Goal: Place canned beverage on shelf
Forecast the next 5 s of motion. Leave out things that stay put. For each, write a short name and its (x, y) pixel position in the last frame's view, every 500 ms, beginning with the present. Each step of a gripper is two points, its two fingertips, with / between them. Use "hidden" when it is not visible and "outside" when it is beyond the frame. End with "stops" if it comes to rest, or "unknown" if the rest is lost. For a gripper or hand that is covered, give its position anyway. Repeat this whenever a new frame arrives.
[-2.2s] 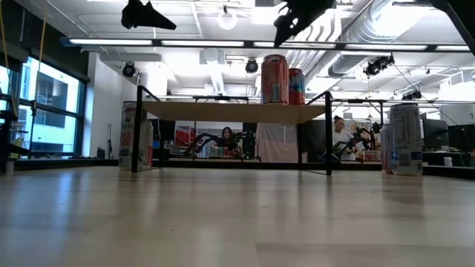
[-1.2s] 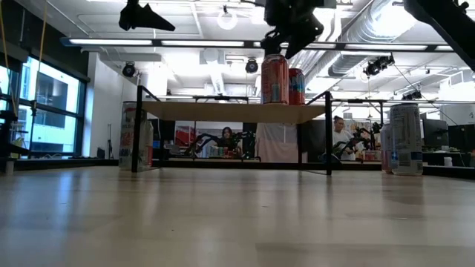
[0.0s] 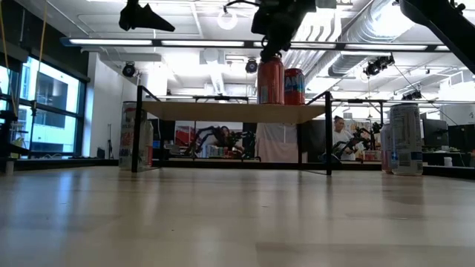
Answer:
orange Fanta can: (271, 81) (271, 81) (271, 81) (271, 81) (275, 80) (284, 77) (294, 75) (299, 74) (301, 78) stops
robot's right gripper: (262, 61)/(258, 74) (261, 60)/(258, 74) (271, 61)/(266, 76) (271, 67)/(266, 75) (261, 68)/(276, 75) (268, 69)/(289, 72) (277, 59)/(299, 62) (294, 61)/(316, 64) (290, 68)/(313, 70) stops

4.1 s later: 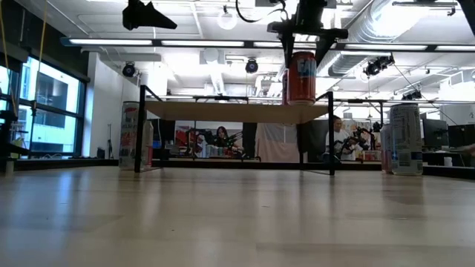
robot's left gripper: (177, 27)/outside (177, 27)/outside (177, 27)/outside (177, 27)/outside (177, 27)/outside (177, 27)/outside (177, 27)/outside (177, 26)/outside (176, 26)/outside (190, 0)/outside outside
robot's right gripper: (290, 68)/(313, 70) (288, 68)/(313, 71) (286, 67)/(310, 71) (284, 67)/(307, 71) (284, 73)/(307, 76) (287, 74)/(311, 76) (291, 76)/(322, 76) (290, 69)/(320, 72) (283, 46)/(309, 55) (300, 24)/(321, 29) outside/(347, 4)

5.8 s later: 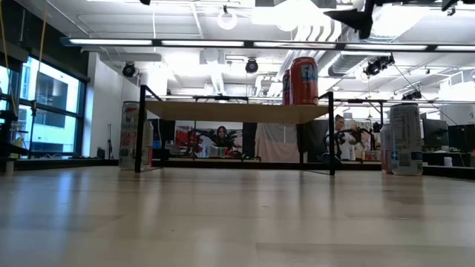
robot's right gripper: outside/(322, 12) outside/(307, 9) outside/(300, 16) outside/(300, 13) outside/(300, 3) outside/(300, 7) outside/(301, 14) outside/(303, 21) outside/(303, 23) outside/(303, 23) outside/(304, 27)

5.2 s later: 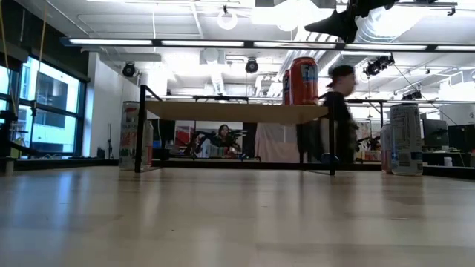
tall slim silver can: hidden (196, 0) (206, 33) (203, 52) (198, 64) (199, 64) (202, 65) (202, 66) stops
robot's left gripper: outside outside (191, 24)/(199, 11) (190, 43)/(199, 34) (186, 51)/(195, 43) (187, 51)/(196, 41) (193, 51)/(203, 43) (195, 53)/(206, 46) (191, 65)/(205, 57) (194, 63)/(210, 50) (193, 46)/(208, 32)
robot's right gripper: outside/(305, 28) outside/(304, 25) outside/(262, 11) (231, 25)/(249, 38) (211, 47)/(229, 58) (218, 58)/(219, 58) (217, 65)/(217, 65) stops

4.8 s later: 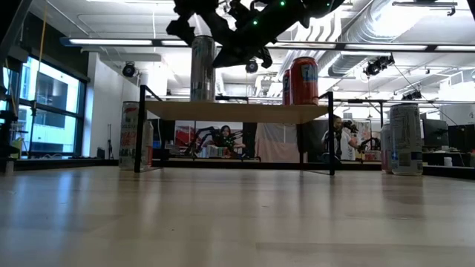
tall slim silver can: (203, 69) (203, 69) (203, 69) (203, 69) (203, 69) (205, 69) (208, 66) (212, 62) (215, 57) (233, 68) (239, 73)
robot's left gripper: (197, 52)/(213, 37) (185, 27)/(197, 13) outside (184, 19)/outside (187, 52)/(189, 44) (202, 74)/(201, 64) (213, 76)/(212, 66) (209, 67)/(209, 61) (216, 58)/(224, 51) (230, 67)/(242, 63) (235, 75)/(249, 72)
robot's right gripper: (215, 65)/(215, 65) (234, 62)/(234, 62) (266, 13)/(266, 13) outside outside outside outside outside (285, 5)/(285, 5) (287, 14)/(287, 14) (287, 15)/(287, 15)

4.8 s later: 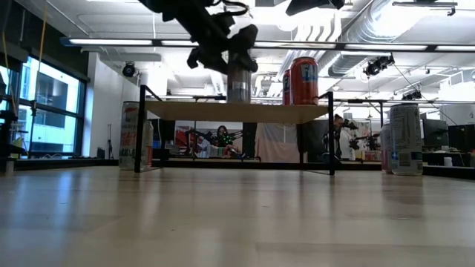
tall slim silver can: (239, 73) (240, 73) (240, 72) (239, 72) (239, 72) (239, 72) (239, 72) (239, 72) (239, 72) (251, 66) (265, 60)
robot's left gripper: (235, 74)/(248, 70) (236, 76)/(249, 71) (235, 75)/(251, 71) (230, 60)/(253, 50) (215, 44)/(233, 33) (212, 45)/(218, 22) (226, 67)/(227, 51) (244, 70)/(240, 52) (245, 70)/(242, 56) (249, 69)/(251, 60) (265, 53)/(272, 44)
robot's right gripper: (287, 15)/(287, 15) (287, 15)/(287, 15) (287, 14)/(287, 14) (287, 14)/(287, 14) (287, 15)/(287, 15) (287, 15)/(287, 15) (286, 13)/(286, 13) (286, 18)/(287, 18) (288, 26)/(288, 26) (289, 27)/(289, 27) (300, 10)/(300, 10)

